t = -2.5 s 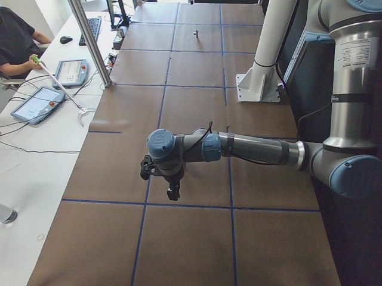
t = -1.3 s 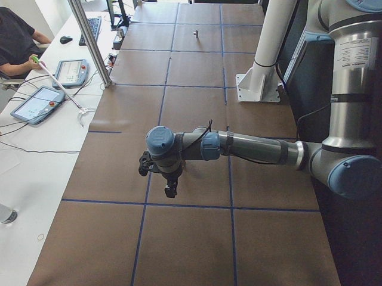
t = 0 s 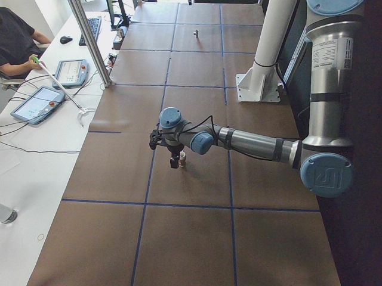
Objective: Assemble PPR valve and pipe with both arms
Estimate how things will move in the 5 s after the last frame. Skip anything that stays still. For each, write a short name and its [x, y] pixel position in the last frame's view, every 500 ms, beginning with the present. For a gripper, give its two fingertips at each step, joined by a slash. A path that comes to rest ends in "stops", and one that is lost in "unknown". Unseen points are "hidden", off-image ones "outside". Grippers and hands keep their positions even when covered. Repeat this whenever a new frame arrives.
white PPR pipe fitting with brass band: [182, 159] [182, 159] [182, 159] [181, 159] [183, 136] [184, 112] [186, 96] [189, 79] stops
robot's left gripper: [177, 166]/[180, 150] [181, 163]/[183, 148] [182, 163]/[183, 150] [182, 159]/[182, 153] [180, 146]/[180, 140] [183, 111]/[183, 106] [195, 88]/[194, 84] [190, 77]/[189, 73] [187, 77]/[186, 73] stops

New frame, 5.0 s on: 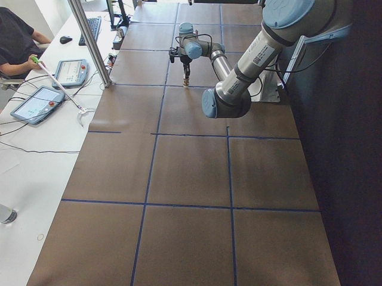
robot's left gripper: [187, 79]/[187, 75] [188, 79]/[186, 73] [188, 74]/[186, 66] [186, 73]/[185, 64] [183, 74]/[182, 64] [183, 76]/[182, 66] [183, 76]/[182, 66] [184, 76]/[182, 66] [184, 75]/[182, 65] [186, 78]/[185, 68] [188, 85]/[186, 74]
robot's right gripper: [191, 6]/[190, 2] [191, 6]/[190, 2] [191, 8]/[190, 4] [194, 18]/[192, 14] [199, 29]/[198, 24] [200, 32]/[199, 27] [199, 34]/[198, 29] [198, 35]/[197, 32] [197, 33]/[196, 32] [190, 38]/[191, 36] [189, 54]/[190, 53]

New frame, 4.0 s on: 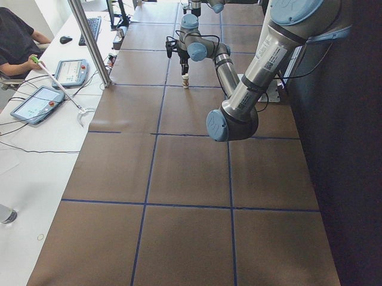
robot's left gripper: [184, 75]/[182, 65] [187, 79]/[185, 68] [188, 86]/[186, 75] stops
robot's right gripper: [196, 33]/[196, 32] [190, 39]/[191, 37] [188, 55]/[190, 54] [183, 68]/[185, 66] [186, 71]/[188, 69] stops

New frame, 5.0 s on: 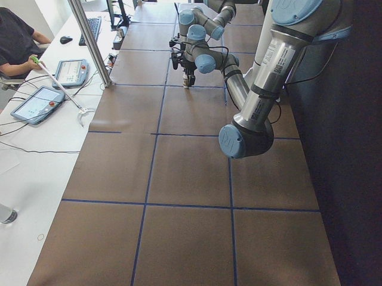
robot's left gripper: [189, 86]/[187, 75] [189, 86]/[187, 74] [189, 85]/[187, 74] [189, 90]/[187, 79] [188, 107]/[189, 95] [180, 125]/[184, 112] [172, 163]/[180, 148] [172, 204]/[181, 184] [175, 217]/[182, 195] [176, 217]/[180, 195] [171, 208]/[177, 187]
robot's right gripper: [187, 72]/[189, 70] [186, 72]/[189, 69] [184, 72]/[190, 65] [185, 50]/[191, 45] [183, 27]/[188, 23] [187, 12]/[188, 7] [192, 1]/outside [196, 1]/outside [195, 3]/outside stops

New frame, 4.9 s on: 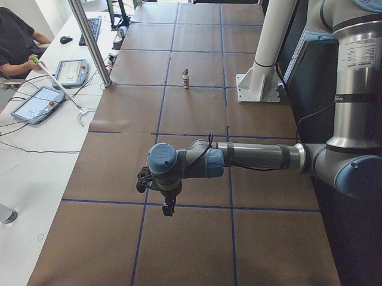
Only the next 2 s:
robot's left gripper: [172, 211]/[177, 189] [171, 208]/[177, 186] [172, 206]/[178, 185] stops

